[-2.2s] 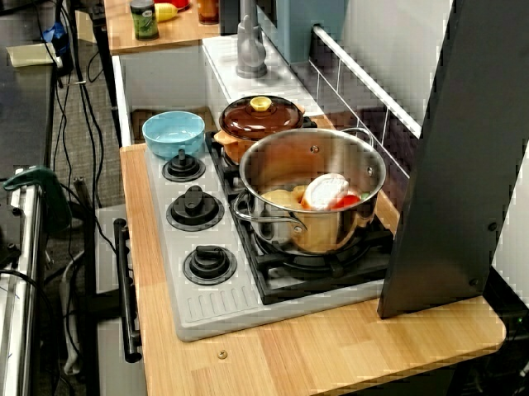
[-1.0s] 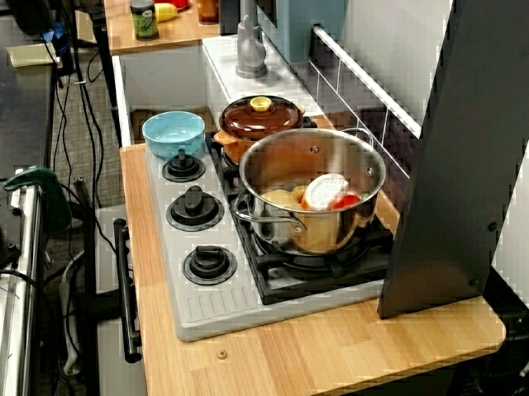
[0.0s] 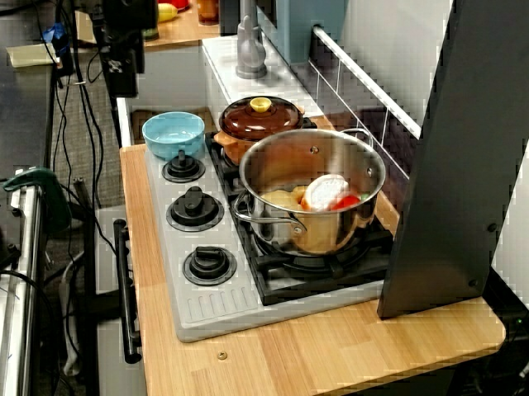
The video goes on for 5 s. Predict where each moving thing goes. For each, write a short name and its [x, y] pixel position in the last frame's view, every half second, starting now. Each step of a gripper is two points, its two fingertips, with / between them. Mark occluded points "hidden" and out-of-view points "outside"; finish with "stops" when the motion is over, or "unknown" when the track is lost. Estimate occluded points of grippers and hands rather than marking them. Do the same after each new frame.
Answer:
black robot gripper: [124, 97]/[132, 73] [135, 109]/[144, 85] [145, 118]/[155, 94] [151, 127]/[164, 104] [155, 129]/[166, 108] [160, 128]/[160, 110] [167, 127]/[151, 114] [163, 123]/[144, 111] [156, 108]/[136, 98] [160, 101]/[138, 92] [167, 109]/[144, 102]

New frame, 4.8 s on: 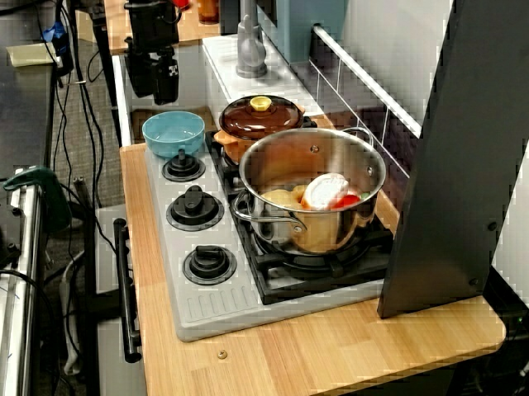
light blue bowl: [174, 134] [174, 134] [174, 134] [174, 132] [174, 132] [174, 132] [174, 132] [174, 132] [174, 131] [179, 129] [184, 118]
black robot gripper: [165, 103]/[142, 96] [170, 116]/[146, 109] [173, 125]/[150, 116] [173, 123]/[151, 115] [175, 122]/[152, 114] [177, 122]/[153, 114] [180, 124]/[156, 115] [183, 126]/[158, 117] [185, 128]/[160, 118] [179, 123]/[168, 119] [172, 114]/[166, 111]

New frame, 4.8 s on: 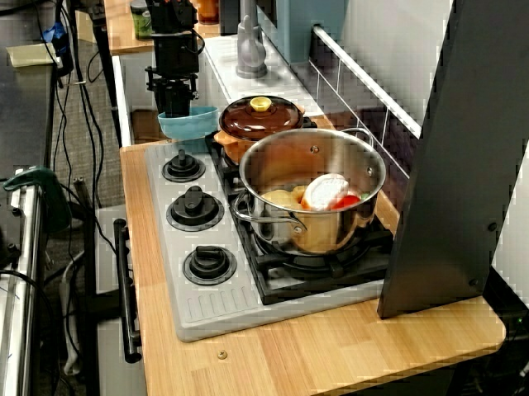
light blue bowl: [188, 122] [177, 113] [166, 102] [162, 86] [178, 63] [194, 44] [213, 32] [233, 37] [237, 41] [231, 52] [231, 55]
black robot gripper: [177, 118]/[171, 116] [164, 107]/[159, 105] [153, 95]/[148, 93] [149, 79]/[143, 77] [164, 56]/[158, 53] [180, 38]/[174, 36] [198, 31]/[193, 28] [218, 39]/[212, 37] [222, 43]/[217, 40] [217, 53]/[211, 51] [217, 57]/[212, 54]

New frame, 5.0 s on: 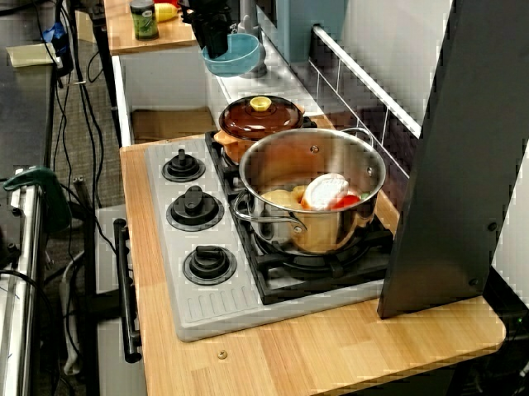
light blue bowl: [231, 55] [234, 64] [235, 71] [236, 76] [237, 80] [238, 84] [239, 84] hidden hidden hidden hidden
black robot gripper: [217, 57]/[212, 54] [219, 67]/[214, 64] [221, 73]/[215, 71] [222, 78]/[216, 76] [223, 82]/[217, 80] [225, 85]/[219, 83] [225, 86]/[219, 83] [228, 87]/[214, 82] [232, 88]/[209, 81] [233, 90]/[207, 81] [229, 80]/[204, 73]

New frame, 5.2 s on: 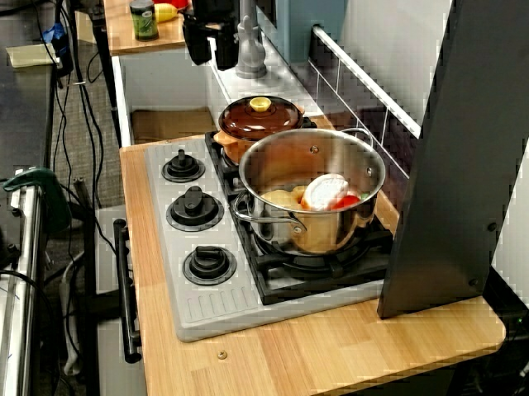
black robot gripper: [225, 69]/[200, 64] [212, 51]/[188, 48] [205, 50]/[182, 46] [209, 58]/[186, 51] [214, 65]/[191, 55] [218, 72]/[195, 60] [226, 86]/[203, 70] [233, 87]/[212, 69] [244, 99]/[223, 80] [250, 105]/[228, 86] [253, 106]/[229, 88]

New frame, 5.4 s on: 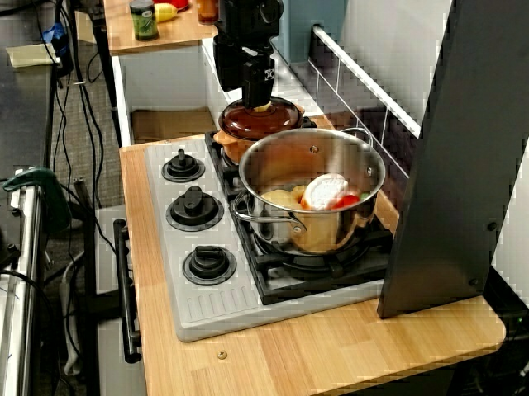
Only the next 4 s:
black robot gripper: [255, 107]/[231, 90] [257, 109]/[232, 92] [258, 109]/[231, 94] [257, 109]/[230, 94] [256, 110]/[230, 95] [256, 110]/[230, 96] [259, 114]/[231, 100] [263, 114]/[235, 102] [264, 114]/[236, 102]

